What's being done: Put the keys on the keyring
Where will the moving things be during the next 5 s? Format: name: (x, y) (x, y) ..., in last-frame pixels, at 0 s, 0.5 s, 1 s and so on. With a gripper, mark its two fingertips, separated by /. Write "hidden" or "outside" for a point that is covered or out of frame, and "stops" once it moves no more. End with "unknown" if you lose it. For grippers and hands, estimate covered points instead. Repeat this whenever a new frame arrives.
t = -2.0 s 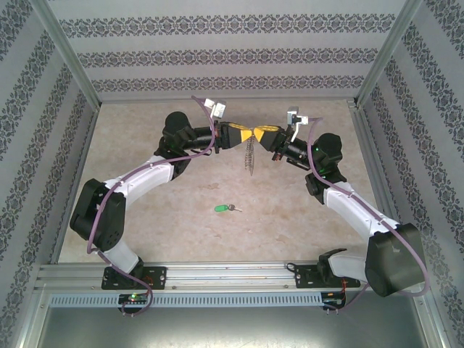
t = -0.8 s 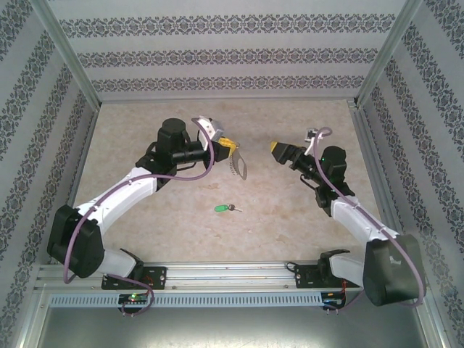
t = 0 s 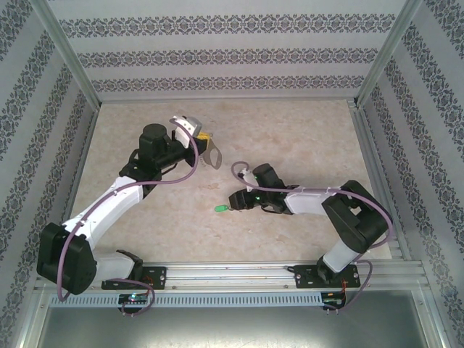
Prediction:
key with green tag: (227, 208) (227, 208) (227, 208) (226, 209) (231, 206) (245, 196) stops
robot's right gripper: (230, 201)/(237, 198) (226, 207)/(233, 202) (226, 207)/(231, 203) (228, 208)/(229, 207) (235, 201)/(235, 200) (249, 190)/(249, 190) (249, 193)/(250, 192) (247, 194)/(250, 193) (247, 194)/(250, 193) (249, 188)/(253, 187) (249, 187)/(255, 187)

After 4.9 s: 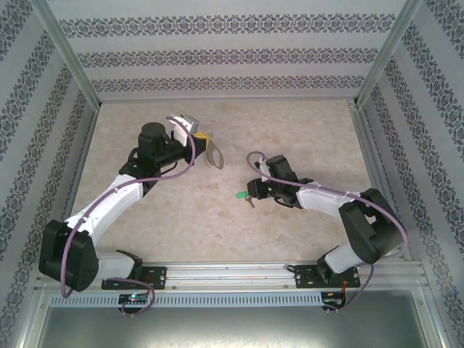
metal keyring holder: (214, 153) (214, 153) (213, 153) (213, 153) (212, 154) (217, 156) (221, 157) (225, 159) (231, 163) (240, 168) (244, 170)
key with green tag: (245, 197) (245, 197) (245, 197) (245, 196) (245, 196) (251, 182) (256, 168) (261, 157) (258, 155) (252, 158) (250, 159)
robot's left gripper: (208, 138)/(208, 138) (208, 138)/(208, 138) (208, 138)/(208, 138) (208, 138)/(208, 138) (208, 138)/(208, 138) (210, 139)/(210, 139) (214, 140)/(214, 140) (223, 143)/(223, 143) (230, 146)/(230, 146) (240, 151)/(240, 151) (243, 154)/(243, 155)
robot's right gripper: (249, 188)/(255, 187) (248, 190)/(255, 190) (247, 193)/(253, 192) (248, 193)/(252, 193) (249, 192)/(249, 192) (250, 183)/(250, 183) (255, 168)/(255, 168) (262, 149)/(262, 149) (260, 148)/(260, 148) (251, 154)/(251, 154) (248, 156)/(248, 156)

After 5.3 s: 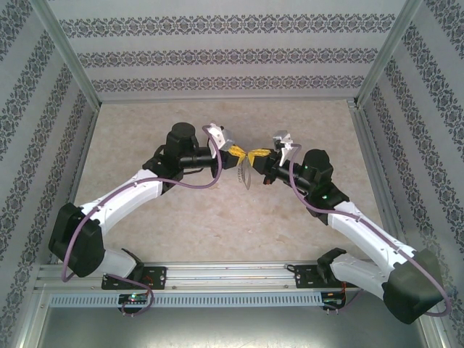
metal keyring holder: (245, 171) (246, 172) (246, 171) (247, 170) (246, 170) (246, 168) (247, 165) (237, 150) (240, 153) (240, 151) (238, 149)
key with green tag: (250, 159) (250, 158) (251, 156) (252, 156) (251, 160) (250, 158) (249, 154) (241, 144) stops
robot's left gripper: (245, 155)/(245, 155) (246, 156)/(246, 156) (246, 156)/(246, 156) (246, 155)/(246, 155) (246, 154)/(246, 154) (246, 152)/(246, 152) (244, 146)/(244, 146) (236, 134)/(236, 134) (238, 133)/(238, 133) stops
robot's right gripper: (249, 154)/(249, 154) (250, 153)/(250, 153) (252, 151)/(252, 151) (254, 151)/(254, 151) (253, 154)/(254, 153) (260, 152)/(266, 147) (258, 153)/(265, 148) (255, 135)/(260, 131) (245, 133)/(248, 129) (243, 133)/(245, 130) (242, 134)/(243, 132)

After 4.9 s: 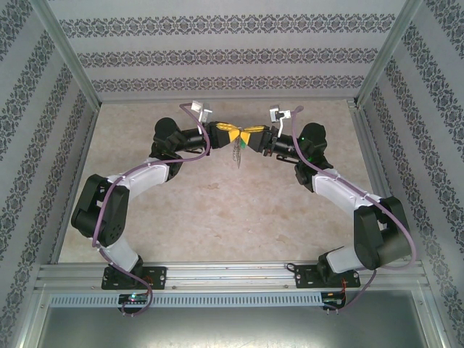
metal keyring holder: (238, 149) (238, 149) (239, 151) (246, 154) (244, 153) (241, 158) (238, 162) (236, 164) (237, 165) (236, 162) (236, 157)
key with green tag: (243, 144) (243, 144) (241, 143) (246, 147) (249, 149) (245, 152) (241, 156) (239, 158) (240, 158) (240, 155) (242, 147)
robot's left gripper: (238, 131)/(238, 131) (238, 131)/(238, 131) (238, 131)/(238, 132) (222, 121)/(225, 128) (223, 128)/(227, 138) (233, 145)/(235, 153) (234, 145)/(235, 154) (236, 146)/(237, 152) (237, 147)/(238, 149) (238, 147)/(238, 147) (238, 139)/(238, 139)
robot's right gripper: (241, 134)/(243, 132) (242, 133)/(242, 132) (242, 132)/(242, 132) (247, 135)/(247, 135) (249, 137)/(249, 137) (241, 146)/(241, 146) (240, 147)/(240, 147) (238, 149)/(238, 149) (238, 148)/(238, 148) (241, 149)/(244, 144) (250, 147)/(254, 141)

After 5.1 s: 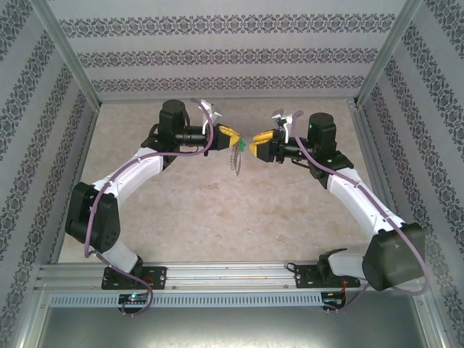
metal keyring holder: (236, 156) (236, 154) (240, 154) (238, 155) (233, 152) (229, 149) (236, 148) stops
robot's left gripper: (238, 138)/(238, 138) (239, 136)/(239, 136) (239, 135)/(239, 135) (239, 135)/(239, 135) (239, 134)/(239, 134) (239, 135)/(239, 135) (238, 131)/(238, 131) (239, 126)/(239, 126) stops
robot's right gripper: (250, 146)/(253, 140) (240, 152)/(243, 147) (241, 147)/(246, 142) (243, 142)/(244, 141) (240, 148)/(240, 148) (238, 151)/(240, 148) (257, 135)/(263, 131) (250, 125)/(254, 123) (244, 126)/(247, 124) (241, 126)/(242, 125) (243, 125)/(243, 125)

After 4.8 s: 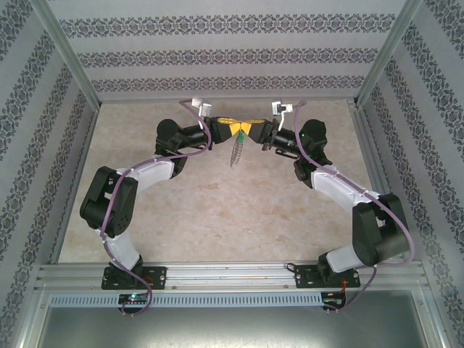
metal keyring holder: (237, 146) (241, 149) (241, 155) (241, 158) (239, 160) (238, 161) (241, 160) (239, 159) (244, 151) (243, 150) (241, 151)
key with green tag: (241, 138) (244, 143) (246, 148) (245, 151) (243, 153) (242, 154) (243, 154) (244, 151) (246, 144) stops
robot's left gripper: (240, 125)/(240, 125) (230, 117)/(231, 123) (229, 120)/(231, 127) (235, 138)/(236, 144) (239, 142)/(239, 147) (241, 143)/(241, 147) (242, 144)/(242, 144) (243, 142)/(243, 142) (244, 132)/(244, 132) stops
robot's right gripper: (242, 125)/(242, 125) (246, 128)/(246, 128) (249, 137)/(249, 137) (246, 140)/(246, 140) (243, 143)/(243, 143) (242, 144)/(242, 144) (243, 143)/(244, 141) (256, 141)/(262, 137) (243, 156)/(250, 151) (242, 149)/(249, 143) (245, 147)/(245, 146)

